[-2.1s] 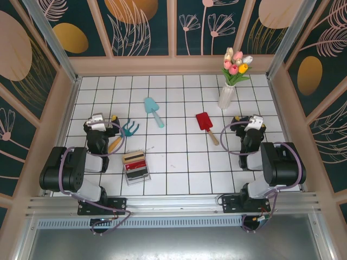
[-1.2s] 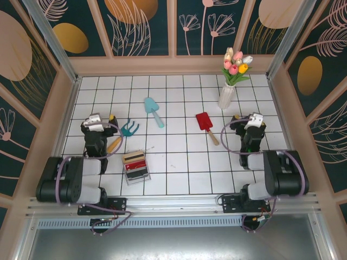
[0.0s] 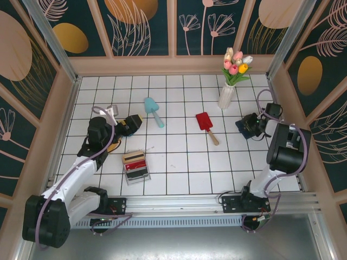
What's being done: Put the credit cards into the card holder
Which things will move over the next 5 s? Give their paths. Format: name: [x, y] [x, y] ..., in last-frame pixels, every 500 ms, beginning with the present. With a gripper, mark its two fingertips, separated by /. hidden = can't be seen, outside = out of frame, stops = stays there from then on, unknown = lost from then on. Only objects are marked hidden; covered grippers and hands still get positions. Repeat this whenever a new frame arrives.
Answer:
navy blue card holder wallet: [247, 128] [221, 143] [196, 157] [186, 161] [186, 157] [188, 154] [189, 155] [189, 156] [190, 155] [190, 153] [189, 151]
robot's left gripper: [129, 121]/[141, 117] [133, 124]/[145, 119] [137, 125]/[149, 121] [136, 125]/[148, 120] [155, 125]/[165, 124] [179, 137]/[188, 137] [186, 145]/[193, 145] [181, 158]/[185, 158] [185, 155]/[186, 155] [185, 154]/[186, 154] [184, 152]/[185, 152]
robot's right gripper: [243, 121]/[246, 125] [229, 145]/[233, 149] [198, 163]/[202, 165] [175, 151]/[180, 150] [184, 164]/[186, 164] [196, 154]/[199, 154] [201, 158]/[204, 159] [196, 152]/[199, 152] [197, 149]/[203, 150] [190, 154]/[197, 154] [210, 149]/[215, 150]

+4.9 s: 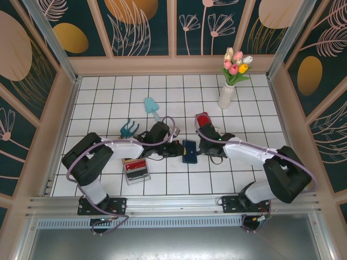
navy blue card holder wallet: [189, 152] [188, 152] [187, 154] [182, 161] stops
clear plastic box of cards: [136, 167] [136, 167] [136, 167] [136, 167] [136, 167] [136, 167] [140, 164] [150, 154] [159, 145] [173, 139] [179, 137]
orange credit card with black stripe: [133, 157] [133, 157] [133, 157] hidden hidden hidden [133, 157] hidden hidden [182, 129] [184, 129]
robot's left gripper: [184, 153]/[185, 152] [184, 153]/[184, 153] [181, 154]/[182, 154] [176, 161]/[177, 161] [168, 157]/[176, 156] [120, 146]/[137, 137] [124, 168]/[137, 156] [135, 164]/[146, 153] [147, 144]/[161, 135] [166, 127]/[180, 120] [184, 120]/[196, 114]
robot's right gripper: [204, 148]/[208, 149] [193, 147]/[203, 148] [199, 153]/[201, 153] [199, 158]/[202, 159] [199, 148]/[207, 149] [158, 145]/[167, 143] [151, 158]/[159, 155] [151, 157]/[158, 157] [163, 138]/[169, 140] [180, 131]/[186, 135] [187, 137]/[193, 141]

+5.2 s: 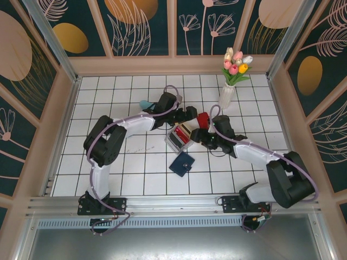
clear plastic box of cards: [181, 138] [182, 137] [185, 136] [187, 135] stops
orange credit card with black stripe: [186, 129] [189, 130] [192, 131] [195, 130] stops
robot's left gripper: [182, 119]/[196, 114] [163, 135]/[175, 128] [172, 135]/[181, 128] [173, 134]/[182, 128] [171, 135]/[180, 131] [170, 134]/[179, 130] [170, 137]/[178, 133] stops
robot's right gripper: [191, 136]/[198, 140] [192, 124]/[201, 125] [189, 127]/[198, 127] [193, 128]/[201, 128] [195, 127]/[204, 125] [194, 127]/[204, 125] [195, 128]/[205, 125] [195, 127]/[204, 124] [196, 126]/[204, 123] stops

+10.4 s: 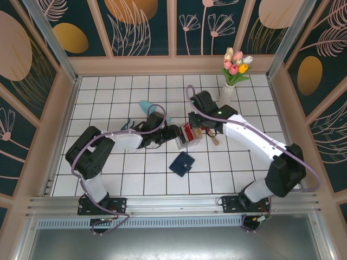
navy blue card holder wallet: [182, 164] [182, 164] [182, 164] [182, 164] [182, 164] [182, 164] [182, 164] [182, 164] [182, 165] [184, 166] [186, 171]
orange credit card with black stripe: [196, 125] [194, 116] [192, 116] [196, 118] [201, 128] [189, 155] [189, 158] [189, 160] [197, 166] [202, 167] [204, 165]
robot's left gripper: [169, 137]/[178, 133] [178, 119]/[185, 115] [187, 114]/[188, 114] [189, 116]/[189, 116] [175, 134]/[185, 133] [156, 154]/[169, 154] [155, 153]/[168, 153] [156, 154]/[168, 154] [164, 153]/[178, 156] [174, 157]/[190, 165] [173, 164]/[188, 174]
robot's right gripper: [195, 118]/[195, 118] [198, 114]/[198, 114] [196, 113]/[197, 113] [197, 117]/[197, 117] [210, 126]/[211, 126] [192, 154]/[192, 154] [186, 156]/[186, 157] [190, 157]/[191, 157] [200, 162]/[200, 162] [206, 166]/[206, 166] [206, 163]/[206, 163]

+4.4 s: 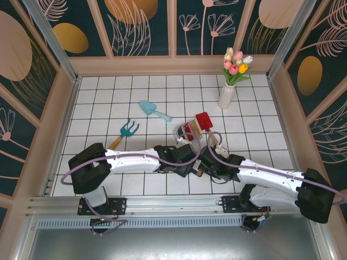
orange credit card with black stripe: [201, 168] [204, 165] [204, 164] [203, 164] [202, 164] [203, 158] [201, 156] [196, 158] [194, 162] [201, 166] [202, 165]
robot's left gripper: [173, 157]/[188, 164] [174, 164]/[189, 174] [174, 163]/[186, 171] [171, 160]/[185, 169] [173, 159]/[182, 164] [178, 160]/[178, 160] [176, 158]/[177, 158] [171, 156]/[178, 154] [170, 153]/[184, 156] [175, 157]/[190, 167] [173, 156]/[186, 166]
robot's right gripper: [205, 165]/[206, 165] [207, 163]/[207, 163] [206, 163]/[206, 163] [205, 163]/[206, 163] [205, 162]/[205, 162] [205, 161]/[206, 161] [203, 145]/[204, 145] [200, 146]/[201, 146] [197, 162]/[197, 162] [205, 165]/[205, 165] [205, 164]/[205, 164]

